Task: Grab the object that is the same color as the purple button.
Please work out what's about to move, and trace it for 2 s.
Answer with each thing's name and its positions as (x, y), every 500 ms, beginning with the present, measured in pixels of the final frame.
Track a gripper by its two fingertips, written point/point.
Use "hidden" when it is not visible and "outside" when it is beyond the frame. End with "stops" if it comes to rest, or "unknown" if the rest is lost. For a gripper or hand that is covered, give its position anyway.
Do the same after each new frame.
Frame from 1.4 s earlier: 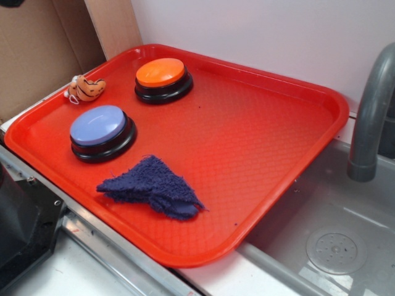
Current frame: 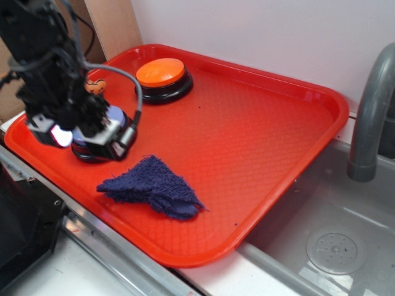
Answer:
dark purple cloth: (152, 188) (153, 189) (155, 189) (157, 190) (153, 175)
robot's right gripper: (70, 142)/(115, 150) (98, 178)/(142, 184) (113, 186)/(144, 188) (126, 188)/(144, 190) (126, 176)/(140, 178)

